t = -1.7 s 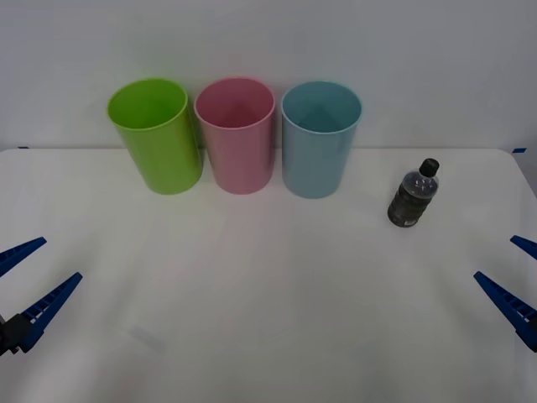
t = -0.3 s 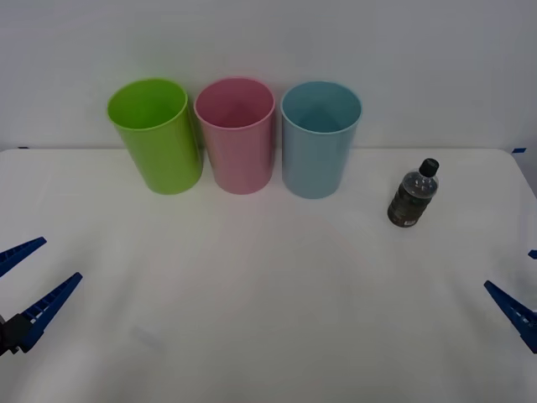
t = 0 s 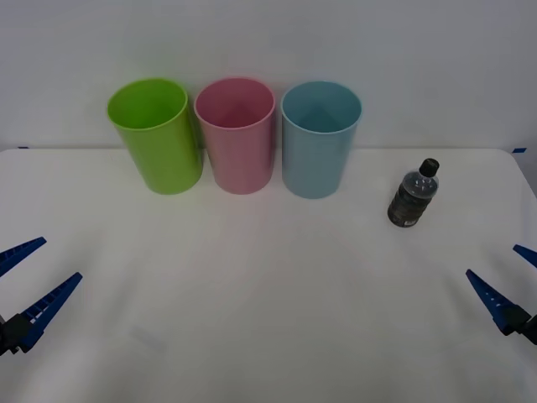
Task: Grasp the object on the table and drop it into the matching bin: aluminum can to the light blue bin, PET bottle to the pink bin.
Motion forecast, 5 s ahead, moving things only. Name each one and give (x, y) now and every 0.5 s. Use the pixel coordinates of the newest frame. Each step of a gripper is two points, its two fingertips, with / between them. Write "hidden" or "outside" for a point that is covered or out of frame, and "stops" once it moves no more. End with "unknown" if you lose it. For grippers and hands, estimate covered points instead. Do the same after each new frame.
PET bottle with black cap: (414, 195) (414, 195) (414, 195) (414, 195) (414, 195) (414, 194) (414, 193) (414, 192) (418, 195) (413, 200) (400, 205)
robot's right gripper: (474, 272)/(516, 249) (444, 251)/(489, 235) (426, 230)/(474, 219) (409, 217)/(455, 208) (395, 205)/(440, 198) (387, 195)/(431, 189) (386, 192)/(427, 187) (400, 190)/(412, 188) (404, 187)/(416, 185) (397, 198)/(409, 194) (380, 207)/(392, 201)

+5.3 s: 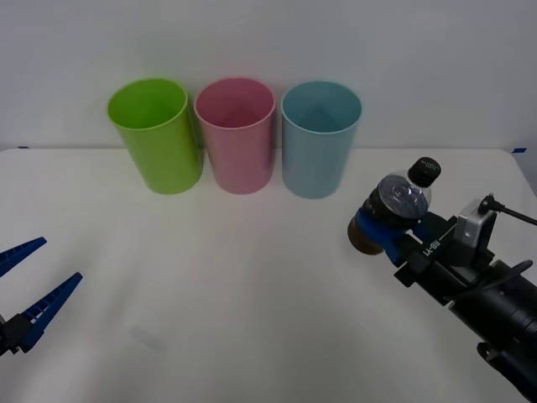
PET bottle with black cap: (391, 208) (367, 162) (342, 115) (294, 76) (250, 47) (232, 34) (233, 35) (235, 72) (237, 110) (237, 137) (233, 145)
robot's right gripper: (365, 204)/(376, 196) (346, 163)/(357, 155) (312, 114)/(324, 107) (270, 75)/(282, 71) (228, 48)/(241, 46) (215, 34)/(228, 33) (216, 35)/(229, 33) (203, 36)/(251, 30) (216, 43)/(264, 36) (255, 69)/(300, 54) (319, 113)/(363, 92)

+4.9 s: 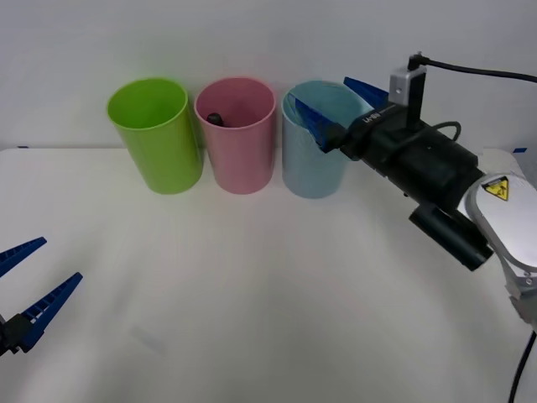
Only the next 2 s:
robot's right gripper: (300, 100)/(345, 81) (367, 149)/(412, 124) (411, 207)/(458, 175) (443, 256)/(491, 226) (473, 301)/(521, 269)

